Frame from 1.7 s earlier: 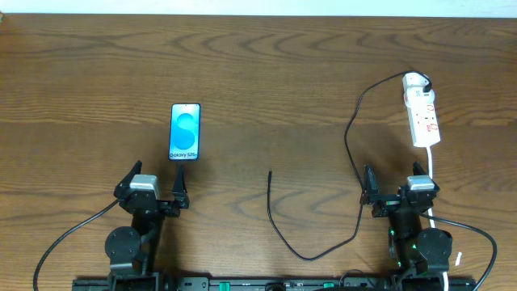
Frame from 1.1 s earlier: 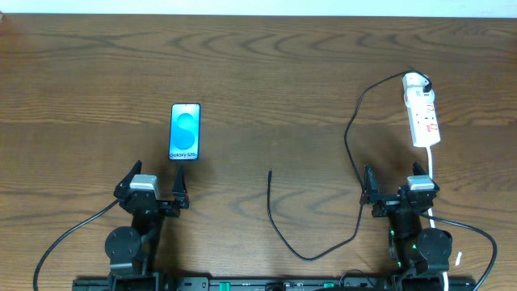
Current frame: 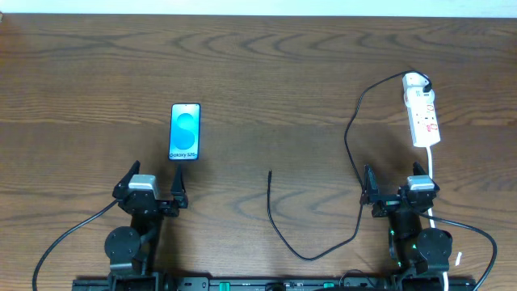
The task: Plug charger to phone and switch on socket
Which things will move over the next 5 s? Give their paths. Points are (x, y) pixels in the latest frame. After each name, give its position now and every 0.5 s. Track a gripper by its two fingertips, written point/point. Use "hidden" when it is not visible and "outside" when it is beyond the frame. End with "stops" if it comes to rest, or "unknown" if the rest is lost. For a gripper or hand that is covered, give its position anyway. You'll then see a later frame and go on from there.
robot's left gripper: (140, 163)/(179, 166) (139, 156)/(178, 159) (149, 139)/(184, 137) (150, 126)/(185, 123) (151, 126)/(185, 124) (153, 123)/(187, 122) (163, 138)/(195, 139) (170, 137)/(200, 139) stops

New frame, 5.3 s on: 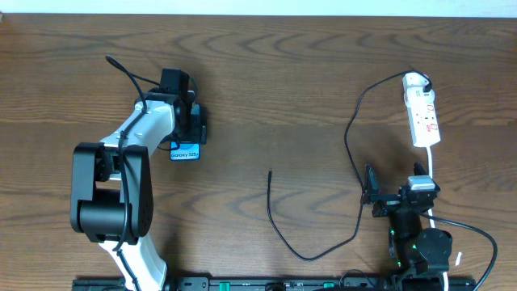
blue-screen smartphone: (186, 132) (186, 132) (187, 127) (191, 110) (228, 102) (224, 129) stops
robot's left gripper: (172, 136)/(200, 137) (174, 136)/(199, 137) (174, 136)/(199, 137) (177, 114)/(204, 116) (216, 103)/(244, 107) (225, 104)/(238, 104) (206, 118)/(241, 116) (202, 126)/(236, 119) (208, 128)/(240, 120) (208, 131)/(240, 122) (209, 133)/(240, 125)

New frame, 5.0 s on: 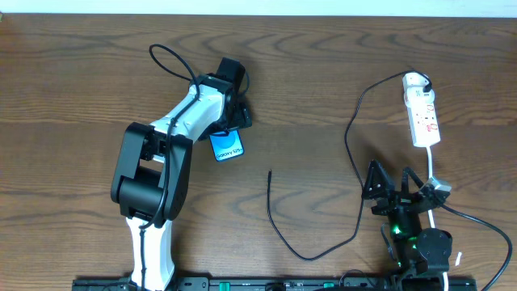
blue-screen smartphone: (224, 133) (224, 133) (224, 133) (224, 133) (225, 134) (231, 137) (235, 133) (235, 128) (233, 124) stops
robot's left gripper: (209, 133)/(240, 125) (209, 135)/(240, 126) (211, 135)/(238, 127) (212, 134)/(236, 128) (213, 136)/(237, 129) (221, 137)/(245, 129) (225, 136)/(248, 124) (230, 132)/(251, 118) (224, 129)/(243, 112) (230, 126)/(248, 107) (229, 127)/(252, 102)
robot's right gripper: (373, 163)/(404, 167) (373, 163)/(402, 167) (345, 164)/(380, 154) (336, 155)/(370, 144) (326, 165)/(359, 151) (315, 176)/(347, 161) (298, 174)/(326, 159) (258, 156)/(284, 141) (246, 136)/(270, 131) (243, 124)/(255, 124) (246, 124)/(246, 124)

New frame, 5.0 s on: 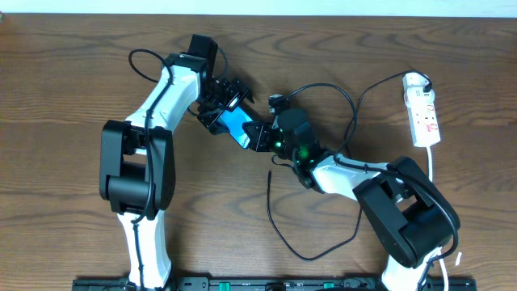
blue-screen smartphone: (235, 122) (272, 105) (298, 95) (304, 80) (305, 67) (302, 70) (279, 69) (261, 71) (256, 70) (254, 69) (252, 67)
robot's left gripper: (229, 127)/(252, 102) (189, 104)/(222, 85) (232, 142)/(259, 134) (242, 110)/(266, 103) (239, 89)/(260, 79) (248, 84)/(261, 73) (253, 78)/(265, 69) (254, 71)/(263, 64) (254, 65)/(257, 60) (255, 66)/(256, 64) (255, 64)/(255, 64)
robot's right gripper: (246, 124)/(246, 124) (290, 105)/(290, 105) (315, 99)/(315, 99) (319, 83)/(319, 83) (320, 75)/(320, 75) (317, 76)/(317, 76) (294, 78)/(294, 78) (276, 83)/(276, 83) (269, 80)/(269, 80) (269, 80)/(269, 80) (265, 76)/(271, 88)

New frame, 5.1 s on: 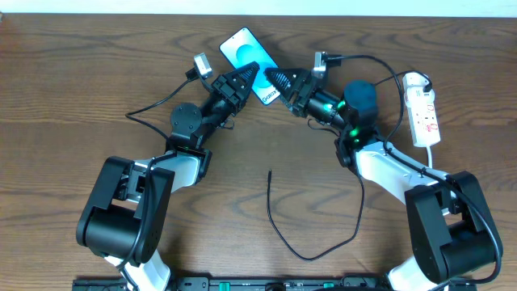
blue-screen smartphone: (251, 66) (255, 78) (269, 76) (275, 75) (275, 77) (275, 80) (274, 83) (268, 82) (262, 81) stops
robot's left gripper: (255, 64)/(255, 64) (254, 87)/(254, 86) (270, 72)/(270, 71) (275, 72)/(275, 71) (275, 74)/(275, 73) (276, 77)/(276, 76) (276, 81)/(276, 80) (271, 80)/(271, 79) (262, 78)/(262, 77) stops
robot's right gripper: (265, 74)/(271, 84) (313, 95)/(331, 103) (320, 118)/(347, 126) (323, 126)/(351, 135) (323, 128)/(351, 137) (323, 128)/(351, 137) (323, 128)/(351, 137) (279, 156)/(304, 153) (252, 175)/(276, 169) (255, 178)/(273, 176) (262, 182)/(272, 181)

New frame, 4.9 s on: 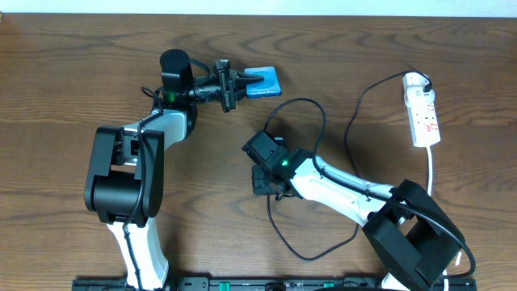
blue-screen smartphone: (263, 82) (263, 82) (262, 81) (263, 80) (267, 78) (275, 76) (278, 65) (272, 60) (267, 62) stops
black charger cable: (358, 178) (359, 178) (357, 169) (359, 168) (356, 163) (355, 160) (352, 157) (350, 155) (348, 153) (345, 151) (344, 150)
robot's left gripper: (263, 80)/(263, 79) (263, 79)/(263, 78) (261, 79)/(261, 78) (263, 78)/(263, 77) (267, 76)/(268, 75) (268, 76)/(268, 75) (279, 59)/(279, 58) (262, 53)/(262, 52) (266, 60)/(266, 60) stops
robot's right gripper: (261, 182)/(273, 181) (269, 182)/(269, 182) (271, 155)/(271, 155) (294, 151)/(294, 151) (291, 142)/(291, 142) (291, 140)/(291, 140) (287, 131)/(287, 131) (275, 126)/(275, 126) (275, 125)/(275, 125) (269, 123)/(269, 123) (269, 119)/(269, 119)

